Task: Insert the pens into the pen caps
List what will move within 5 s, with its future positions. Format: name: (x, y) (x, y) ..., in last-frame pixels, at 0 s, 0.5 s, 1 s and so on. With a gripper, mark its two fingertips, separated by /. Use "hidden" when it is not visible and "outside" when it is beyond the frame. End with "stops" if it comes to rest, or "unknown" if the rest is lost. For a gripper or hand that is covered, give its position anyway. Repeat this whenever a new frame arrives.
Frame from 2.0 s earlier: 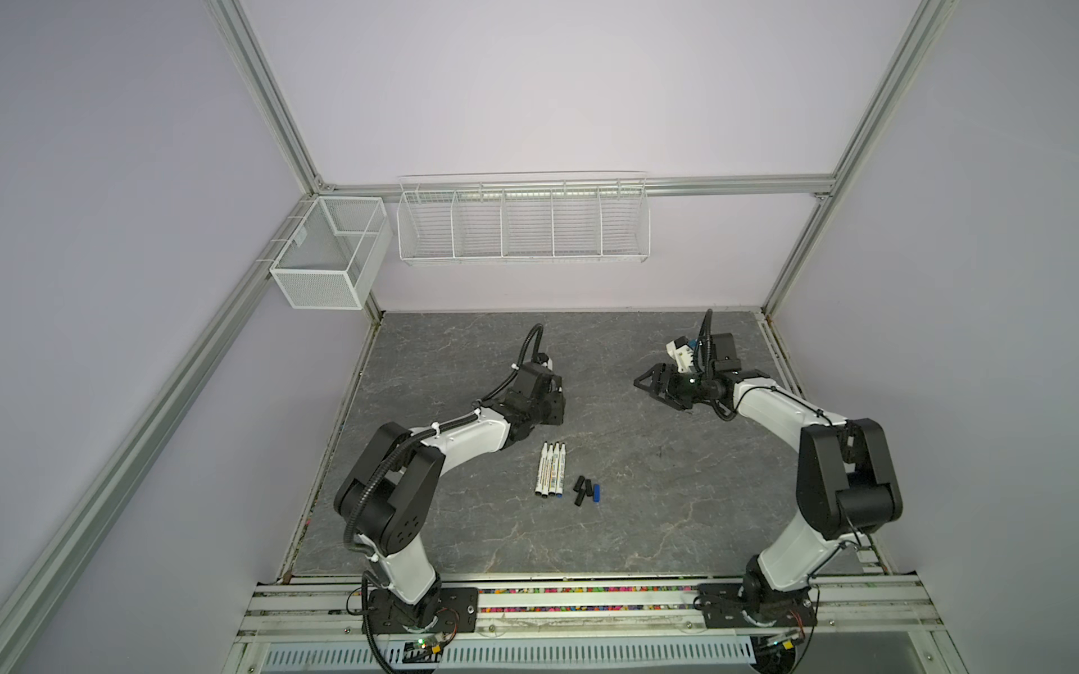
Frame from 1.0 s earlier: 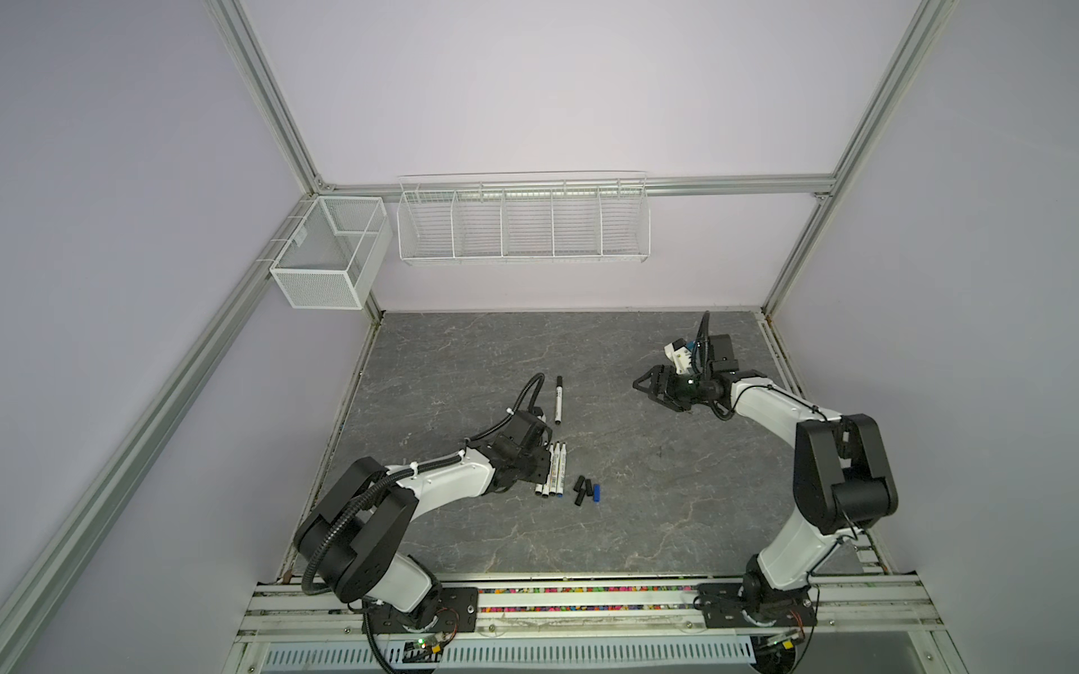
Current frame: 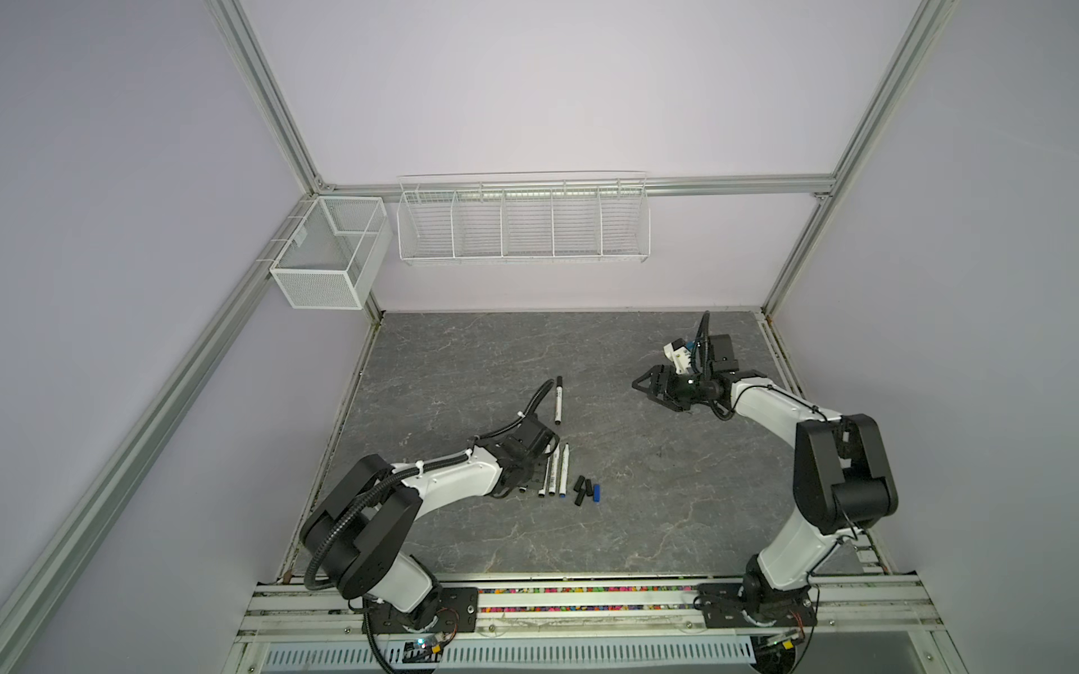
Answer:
white marker pen: (531, 468) (539, 462) (593, 398) (605, 404) (606, 403) (608, 403) (612, 401) (606, 397) (576, 390) (558, 386) hidden
left gripper: (524, 477)/(538, 479) (533, 463)/(546, 467) (590, 408)/(597, 401) (604, 411)/(610, 404) (605, 410)/(612, 403) (609, 405)/(616, 398) (615, 404)/(621, 396) (609, 403)/(615, 396) (579, 400)/(587, 392) (556, 398)/(565, 390) (544, 400)/(553, 393)
right gripper: (632, 382)/(634, 388) (634, 381)/(636, 386) (617, 377)/(617, 384) (609, 376)/(610, 382) (606, 378)/(609, 385) (606, 379)/(610, 386) (611, 376)/(614, 383) (611, 379)/(614, 386) (602, 399)/(604, 406) (595, 423)/(598, 429) (590, 451)/(597, 456)

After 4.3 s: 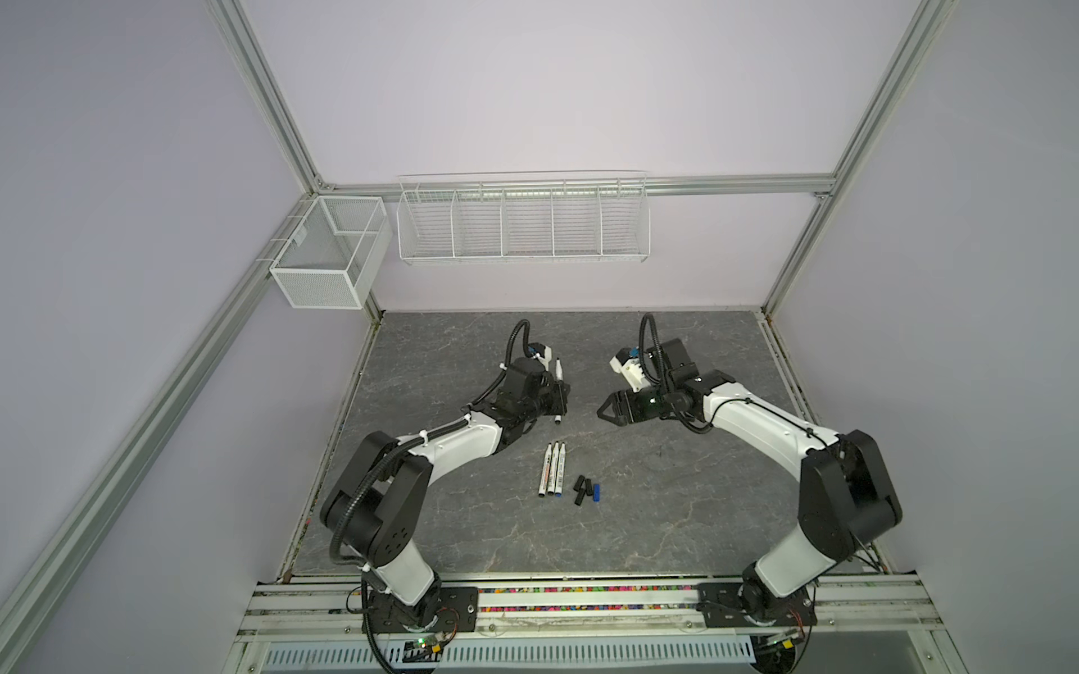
white marker pen: (558, 386) hidden hidden hidden hidden hidden hidden (576, 403) (582, 407) stops
black pen cap: (588, 487) (588, 486) (588, 486) (588, 485) hidden hidden hidden (602, 377) stops
blue pen cap: (595, 494) (600, 492) (606, 491) (613, 489) (625, 484) (636, 480) (631, 482) (625, 484) (620, 486) (615, 488) (607, 491)
left gripper: (561, 398)/(570, 389) (549, 400)/(557, 392) (537, 402)/(545, 394) (529, 403)/(537, 397) (528, 405)/(537, 398) (527, 407)/(536, 400) (551, 410)/(560, 404) (578, 414)/(586, 407) (583, 417)/(592, 410) stops
right gripper: (597, 411)/(599, 418) (592, 440)/(597, 445) (586, 468)/(596, 472) (583, 484)/(595, 487) (582, 479)/(593, 483) (582, 475)/(592, 478) (590, 422)/(596, 427) (598, 371)/(600, 377) stops

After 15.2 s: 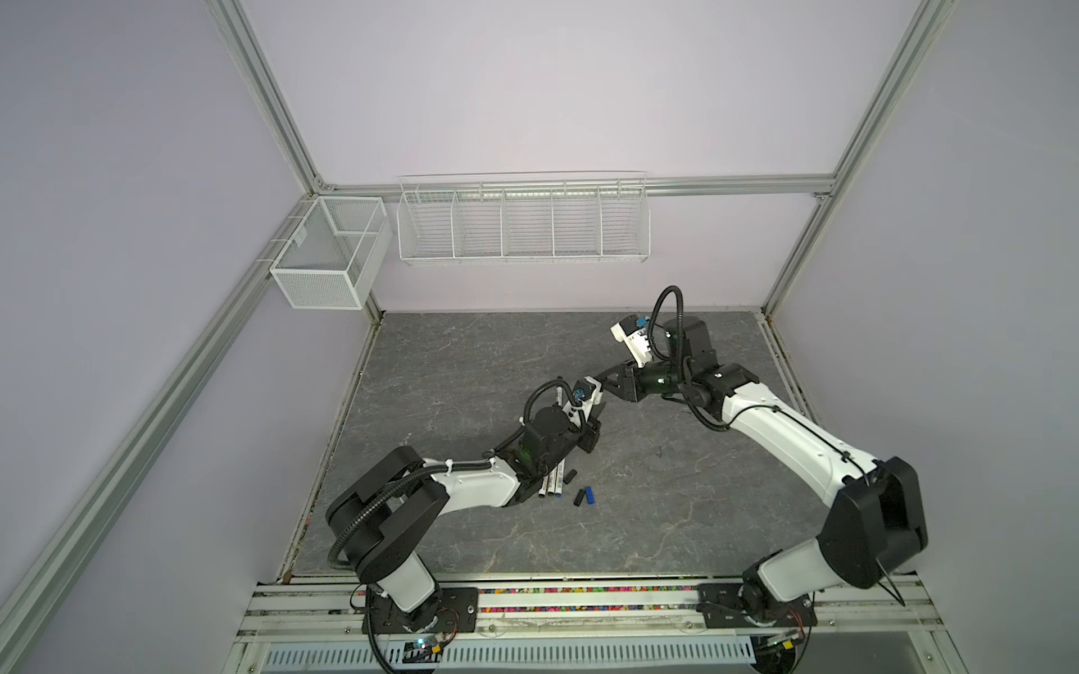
white marker pen: (595, 403) (593, 404) (587, 404) (578, 402) (573, 397) (568, 391) (575, 393) (599, 413) (588, 413) (585, 404) (577, 403)
black pen cap: (600, 381) (595, 379) (588, 377) (579, 375) (574, 370) (570, 364) (574, 366) (602, 386) (590, 384) (587, 376) hidden
left gripper: (593, 409)/(605, 404) (593, 409)/(603, 402) (589, 409)/(598, 401) (579, 407)/(589, 400) (574, 400)/(584, 394) (571, 393)/(580, 387) (575, 386)/(583, 377) (600, 406)/(609, 393) (588, 408)/(599, 398) (583, 399)/(592, 391) (579, 400)/(590, 396)
right gripper: (595, 376)/(599, 384) (589, 372)/(593, 380) (581, 369)/(586, 377) (573, 368)/(578, 376) (568, 363)/(573, 371) (563, 357)/(567, 366) (566, 357)/(570, 365) (597, 374)/(599, 381) (614, 350)/(615, 356) (622, 352)/(624, 357) (622, 357)/(624, 362)

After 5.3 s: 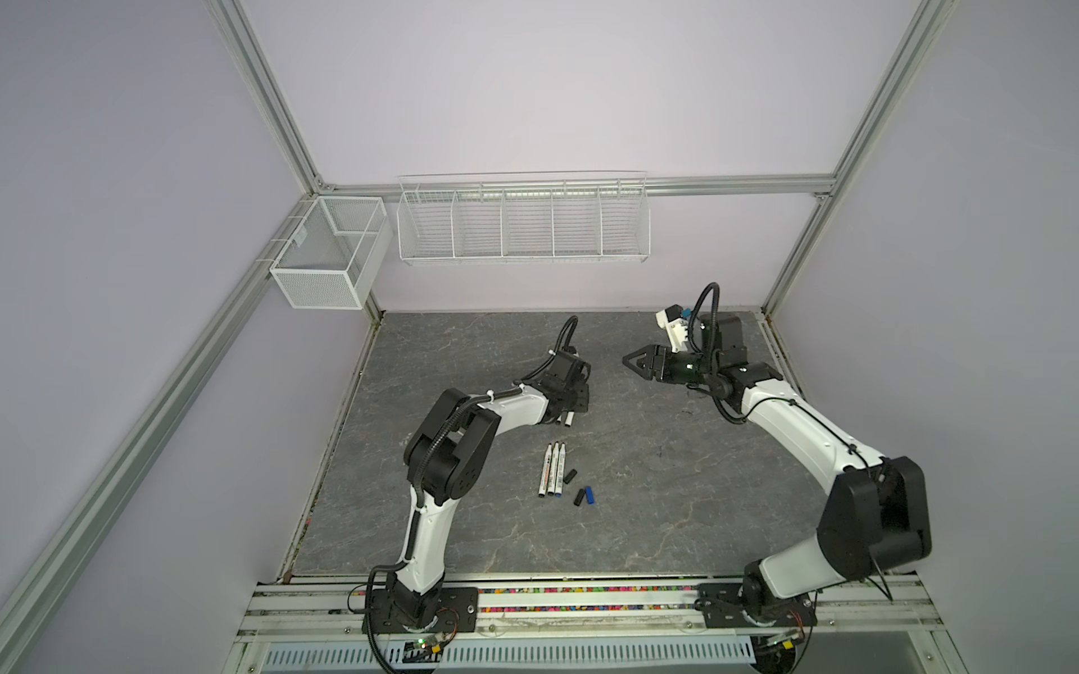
black pen cap: hidden hidden (593, 379) (596, 379) (599, 377) (602, 375) (600, 377) (594, 378) (566, 381) stops
left gripper: (577, 401)/(588, 399) (580, 396)/(592, 395) (582, 402)/(594, 399) (586, 403)/(598, 397) (592, 400)/(602, 392) (599, 396)/(608, 388) (591, 401)/(599, 391) (574, 413)/(581, 402) (536, 458)/(546, 452) (537, 471)/(548, 468) (534, 477)/(548, 477)
right gripper: (622, 359)/(624, 364) (622, 359)/(624, 364) (622, 364)/(624, 369) (621, 372)/(621, 377) (610, 373)/(612, 379) (598, 373)/(602, 380) (594, 374)/(600, 381) (591, 374)/(595, 381) (584, 375)/(586, 380) (591, 379)/(592, 384) (593, 386)/(595, 391)

